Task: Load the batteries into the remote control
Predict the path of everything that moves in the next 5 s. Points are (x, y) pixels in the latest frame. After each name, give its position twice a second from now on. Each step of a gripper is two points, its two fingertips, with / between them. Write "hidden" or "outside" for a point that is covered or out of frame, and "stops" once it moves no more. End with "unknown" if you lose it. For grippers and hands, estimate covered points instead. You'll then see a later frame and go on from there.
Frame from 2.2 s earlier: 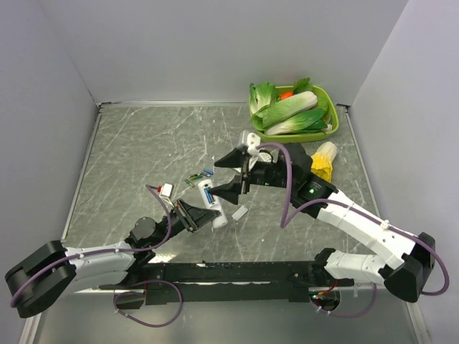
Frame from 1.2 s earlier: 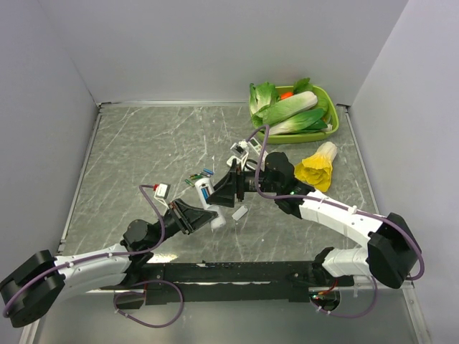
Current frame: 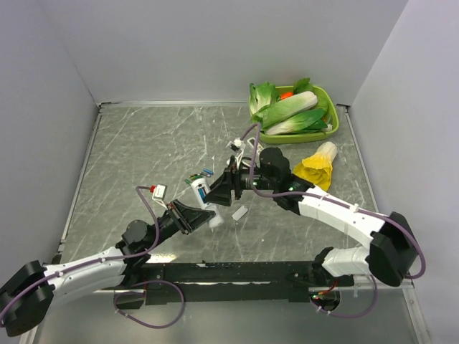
white remote control with battery compartment: (207, 202) (191, 203) (183, 201) (184, 203) stops
blue battery: (202, 193) (188, 196) (181, 194) stops
robot's left gripper: (214, 211)/(214, 211) (197, 210)/(200, 209) (189, 208)/(191, 206) (190, 209)/(192, 207) stops
robot's right gripper: (204, 198)/(210, 187) (223, 169)/(241, 157) (215, 169)/(225, 160) (208, 165)/(212, 161) (205, 170)/(208, 167) (207, 172)/(209, 169) (212, 170)/(212, 170) (234, 189)/(234, 189) (225, 202)/(226, 199) (227, 207)/(230, 199) (230, 205)/(234, 200)

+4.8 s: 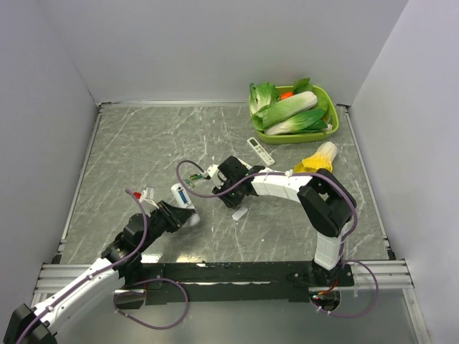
robot's right gripper: (229, 206)/(232, 200) (236, 202)/(240, 197) (235, 197)/(239, 192) (236, 193)/(242, 189) (233, 205)/(241, 199) (232, 202)/(239, 196) (230, 195)/(238, 189) (226, 188)/(234, 182) (224, 188)/(232, 183) (220, 188)/(227, 186) (218, 186)/(222, 185)

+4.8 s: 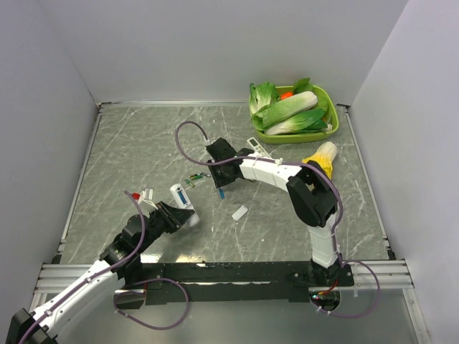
white remote control with battery compartment: (185, 205) (185, 205) (185, 204) (187, 201) (191, 197) (195, 198) (195, 197) (193, 196) (193, 196) (194, 197) (196, 199)
blue battery: (182, 197) (182, 197) (182, 196) (184, 193) (188, 190) (191, 190) (190, 190) (188, 190) (189, 190) stops
blue battery: (222, 193) (222, 193) (223, 195) (225, 192) (217, 186) (199, 186) (193, 189) (191, 191) (190, 188) (191, 187) (194, 190)
robot's left gripper: (190, 211)/(192, 210) (190, 211)/(192, 210) (190, 211)/(192, 210) (193, 207)/(195, 207) (198, 205)/(200, 204) (201, 205)/(202, 206) (201, 205)/(202, 205) (200, 204)/(200, 205) (199, 204)/(200, 204) (201, 205)/(201, 205) (202, 207)/(203, 207)
robot's right gripper: (217, 185)/(222, 183) (219, 189)/(222, 188) (220, 190)/(221, 189) (224, 190)/(226, 190) (212, 176)/(213, 175) (193, 175)/(194, 174) (188, 179)/(189, 177) (186, 181)/(187, 179) (185, 184)/(188, 181) (185, 191)/(196, 178) (199, 187)/(205, 166)

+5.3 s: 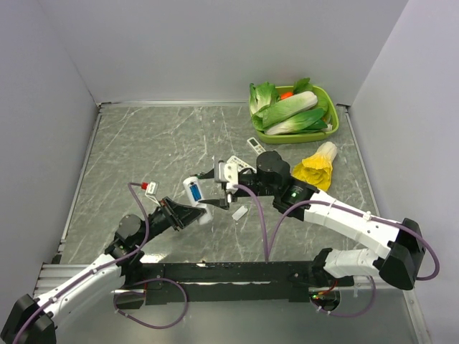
robot's right gripper: (199, 200)/(199, 178) (198, 197)/(197, 187) (195, 191)/(194, 185) (194, 190)/(194, 186) (193, 188)/(193, 187) (195, 188)/(195, 185) (198, 196)/(198, 183) (207, 187)/(215, 165) (199, 190)/(203, 178) (196, 189)/(198, 184) (196, 191)/(197, 188)

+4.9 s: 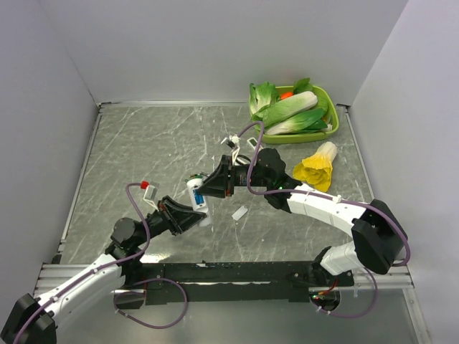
white remote control with battery compartment: (199, 202) (199, 204) (199, 206) (197, 204) (190, 206) (189, 206) (187, 205) (187, 205) (187, 205) (191, 203) (194, 202)
blue battery: (196, 196) (196, 199) (196, 200) (194, 199) (187, 199) (185, 199) (184, 197) (184, 197) (184, 197) (187, 196) (191, 195)
blue battery: (199, 196) (199, 198) (198, 200) (197, 198) (190, 197) (188, 197) (187, 196) (187, 196) (187, 196) (190, 195) (194, 195)
robot's left gripper: (205, 211)/(205, 213) (207, 212)/(208, 215) (208, 215)/(208, 217) (204, 213)/(206, 214) (198, 214)/(200, 213) (195, 214)/(198, 213) (195, 213)/(197, 213) (195, 213)/(197, 212) (195, 213)/(197, 212) (197, 212)/(200, 212) (203, 210)/(205, 211)
robot's right gripper: (196, 190)/(197, 188) (196, 193)/(197, 190) (195, 194)/(196, 192) (210, 189)/(219, 173) (235, 201)/(249, 187) (238, 206)/(260, 206) (235, 202)/(253, 207) (240, 207)/(253, 213) (242, 209)/(248, 211) (237, 203)/(244, 204) (228, 177)/(235, 175)

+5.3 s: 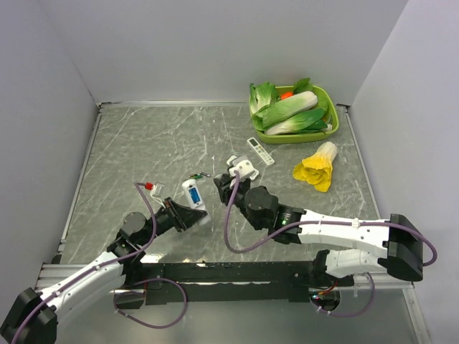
robot's right gripper: (215, 178)/(222, 174) (195, 186)/(201, 180) (191, 189)/(198, 184) (188, 188)/(195, 183) (188, 190)/(195, 185) (188, 190)/(194, 185) (187, 190)/(193, 185) (187, 189)/(193, 185) (185, 191)/(194, 184) (181, 195)/(198, 182) (179, 198)/(201, 178)

